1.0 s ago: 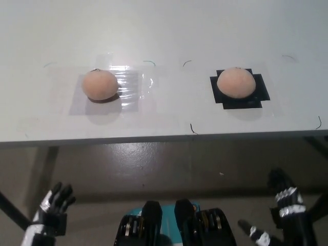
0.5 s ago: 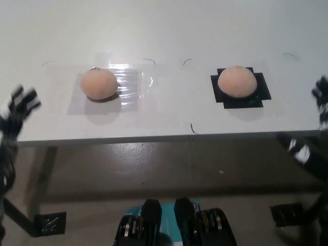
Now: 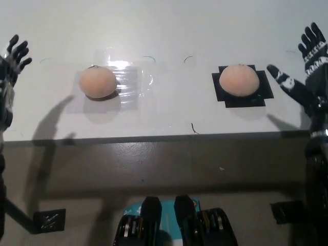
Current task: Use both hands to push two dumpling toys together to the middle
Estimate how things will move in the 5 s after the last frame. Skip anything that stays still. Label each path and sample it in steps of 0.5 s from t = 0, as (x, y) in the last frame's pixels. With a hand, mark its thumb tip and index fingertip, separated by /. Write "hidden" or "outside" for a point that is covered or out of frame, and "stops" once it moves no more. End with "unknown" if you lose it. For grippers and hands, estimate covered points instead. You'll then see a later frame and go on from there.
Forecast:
peach plush dumpling toy: (98, 83) (97, 82) (97, 81) (101, 85) (120, 90) (149, 91) (167, 92) (166, 93) (163, 94) (159, 92) (160, 93)
peach plush dumpling toy: (239, 80) (239, 80) (240, 79) (240, 79) (239, 79) (226, 80) (202, 84) (197, 87) (199, 90) (203, 88) (207, 88)
left hand: (2, 59)/(17, 35) (45, 40)/(50, 29) (59, 39)/(65, 35) (86, 56)/(90, 52) (100, 71)/(106, 64) (124, 84)/(129, 77) (143, 86)/(148, 79) (151, 84)/(153, 77) (143, 85)/(145, 77) (124, 90)/(129, 83) (106, 125)/(114, 107)
right hand: (268, 66)/(313, 23) (254, 56)/(291, 28) (253, 54)/(285, 36) (244, 65)/(274, 49) (233, 68)/(261, 53) (213, 76)/(243, 56) (188, 80)/(216, 60) (181, 81)/(208, 61) (188, 88)/(215, 65) (206, 109)/(239, 75) (225, 124)/(256, 80)

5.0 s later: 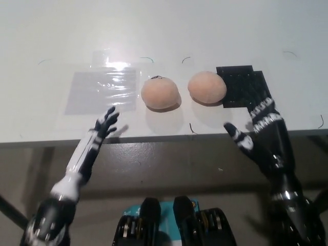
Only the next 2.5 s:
left hand: (106, 125)/(114, 107) (74, 173)/(93, 152) (62, 187)/(79, 166) (53, 195)/(69, 178) (49, 189)/(64, 170) (45, 186)/(60, 167)
right hand: (225, 124)/(256, 80) (244, 181)/(275, 131) (250, 190)/(276, 148) (255, 194)/(282, 157) (261, 191)/(291, 154) (265, 192)/(294, 157)

